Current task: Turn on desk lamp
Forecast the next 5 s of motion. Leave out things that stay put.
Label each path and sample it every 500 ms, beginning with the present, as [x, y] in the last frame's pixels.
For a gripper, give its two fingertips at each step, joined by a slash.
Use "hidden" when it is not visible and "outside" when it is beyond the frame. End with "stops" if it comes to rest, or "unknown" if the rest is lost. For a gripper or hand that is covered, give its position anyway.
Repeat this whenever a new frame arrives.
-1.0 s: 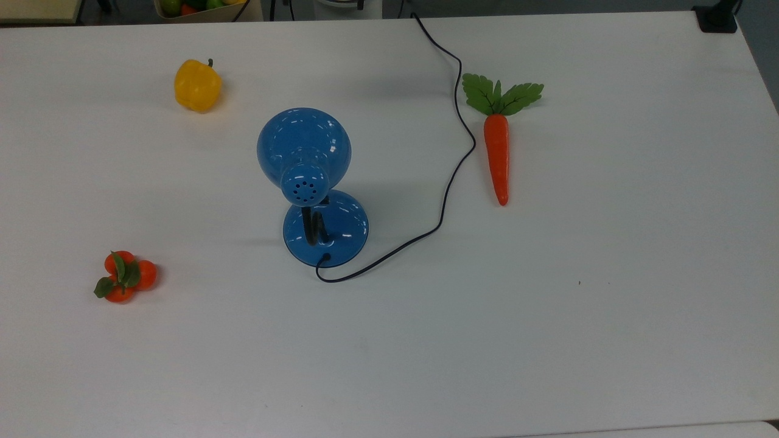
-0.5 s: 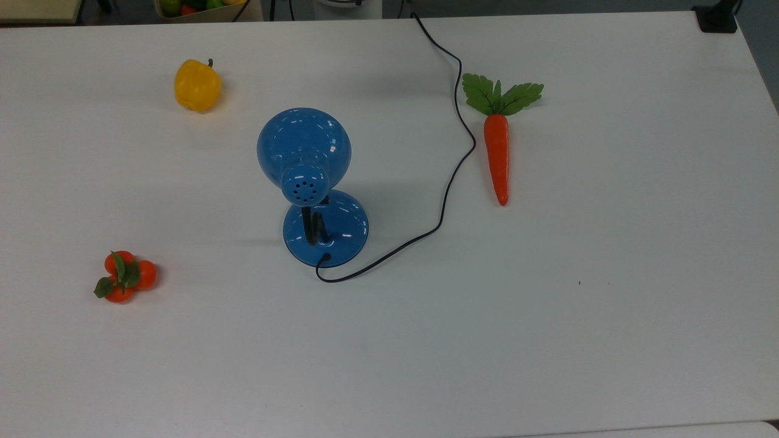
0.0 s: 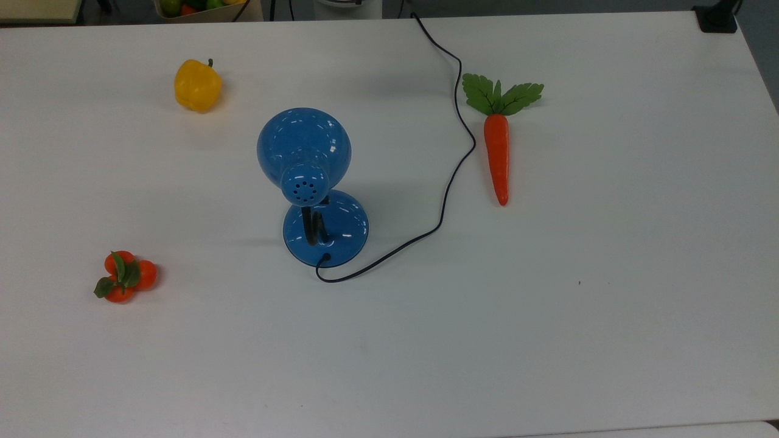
black robot gripper: outside outside outside outside outside [308, 47]/[314, 47] [306, 77]/[313, 77] [306, 104]/[312, 104] [308, 123]/[314, 123] [316, 151]/[322, 151] [320, 176]/[326, 176]

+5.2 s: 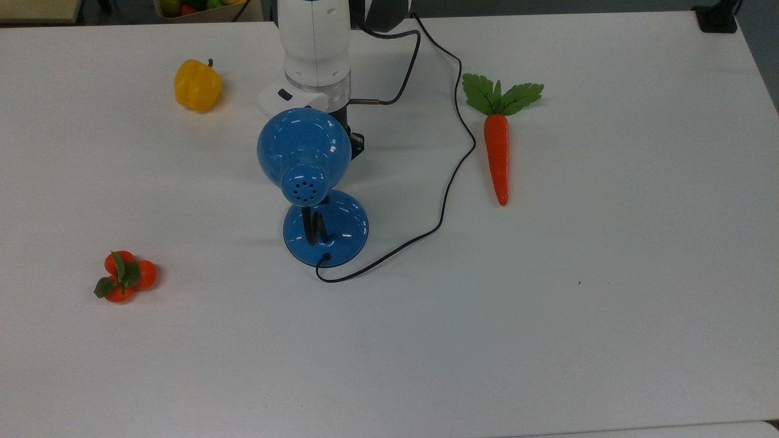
black robot gripper: [321, 184]/[327, 184] [324, 193]/[330, 193] [321, 200]/[328, 200] [321, 204]/[327, 204] [321, 206]/[327, 206] [322, 208]/[328, 208] [323, 210]/[329, 210] [320, 187]/[326, 187] [318, 121]/[324, 121] [320, 66]/[326, 66] outside

